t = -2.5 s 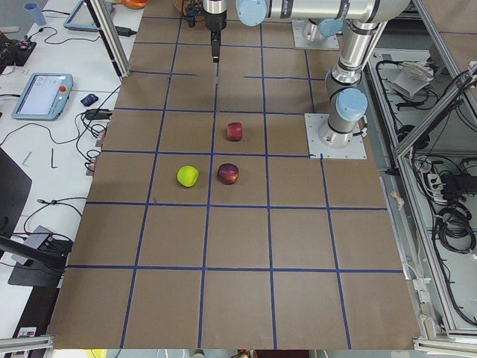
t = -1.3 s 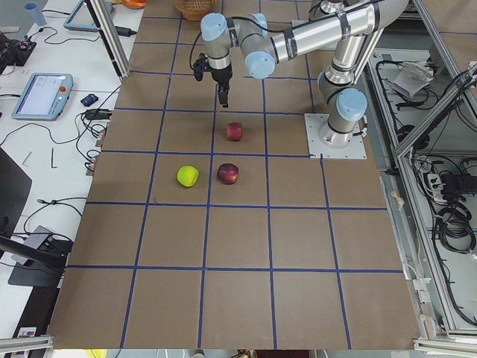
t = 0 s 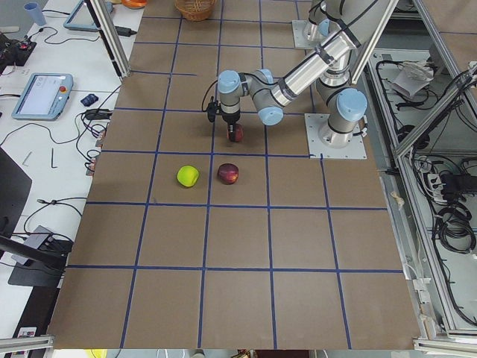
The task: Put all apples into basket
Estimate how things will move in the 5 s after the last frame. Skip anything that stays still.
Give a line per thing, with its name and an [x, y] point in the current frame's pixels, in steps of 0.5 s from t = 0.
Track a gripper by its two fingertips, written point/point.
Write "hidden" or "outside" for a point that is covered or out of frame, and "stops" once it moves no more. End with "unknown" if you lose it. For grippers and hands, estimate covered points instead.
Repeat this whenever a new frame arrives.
dark red apple: [234, 132] [229, 112] [223, 92] [219, 75] [221, 73] [221, 72] [221, 72] hidden hidden hidden [221, 71]
robot's left gripper: [233, 142]/[233, 127] [222, 127]/[223, 115] [216, 92]/[217, 81] [217, 81]/[218, 70] [221, 77]/[221, 65] [220, 75]/[221, 60] [217, 88]/[220, 75] [217, 123]/[221, 110] [226, 165]/[230, 147] [231, 181]/[235, 162] [231, 185]/[234, 169]
robot's right gripper: outside outside outside outside outside outside [226, 2]/outside [218, 37]/[218, 25] [219, 65]/[218, 53] [222, 74]/[221, 61] [223, 77]/[222, 65]

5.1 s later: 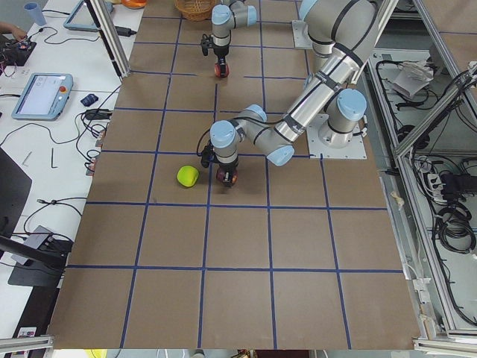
red apple with yellow patch: [227, 176] [222, 140] [217, 103] [219, 80] [225, 62] stops
robot's left gripper: [231, 185]/[234, 169] [227, 165]/[230, 150] [221, 113]/[223, 99] [226, 73]/[225, 61] [230, 66]/[229, 54] [228, 68]/[227, 55] [210, 69]/[211, 55] [200, 112]/[206, 96] [188, 150]/[200, 134] [184, 175]/[197, 160] [181, 184]/[193, 168]
robot's right gripper: [223, 77]/[222, 65] [209, 50]/[210, 41] [200, 2]/outside outside outside outside outside outside [189, 8]/[186, 3] [198, 35]/[197, 26] [212, 52]/[212, 41]

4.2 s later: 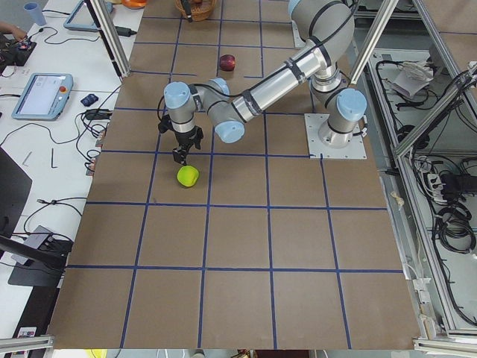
green apple: [188, 176] [187, 177] [187, 178] [188, 174] [195, 147] [202, 121] [209, 95] [218, 69] [222, 61] stops
robot's left gripper: [185, 163]/[198, 148] [182, 180]/[195, 164] [180, 186]/[192, 171] [182, 185]/[192, 170] [190, 154]/[198, 139] [200, 127]/[205, 112] [209, 99]/[211, 86] [219, 72]/[217, 60] [227, 67]/[224, 56] [221, 67]/[218, 54] [207, 70]/[206, 55]
robot's right gripper: [191, 21]/[188, 14] [205, 43]/[205, 34] [216, 58]/[216, 47] [222, 65]/[221, 53] [228, 68]/[227, 58] [227, 65]/[226, 56] [211, 34]/[210, 25] [200, 8]/[196, 0] [199, 2]/outside stops

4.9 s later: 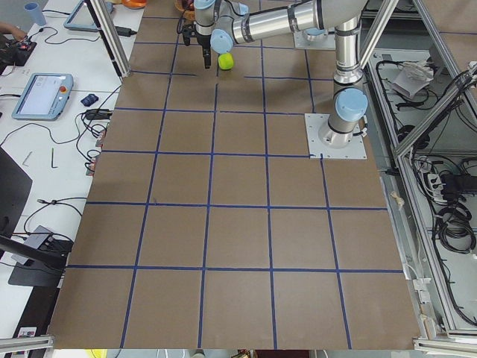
green apple: [226, 61] [225, 60] [225, 59] [225, 58] [220, 52] [214, 43] [210, 37] hidden hidden hidden hidden
robot's left gripper: [207, 68]/[205, 54] [207, 74]/[210, 59] [214, 68]/[217, 53] [215, 68]/[217, 53] [215, 67]/[217, 52] [214, 63]/[216, 48] [215, 67]/[217, 52] [215, 61]/[217, 46] [216, 56]/[218, 41] [216, 52]/[218, 37] [215, 52]/[217, 37]
robot's right gripper: [199, 2]/outside [202, 25]/[200, 15] [213, 51]/[213, 40] [220, 64]/[219, 53] [226, 65]/[223, 53] [224, 62]/[221, 52] [206, 31]/[204, 20] [197, 5]/outside outside outside outside

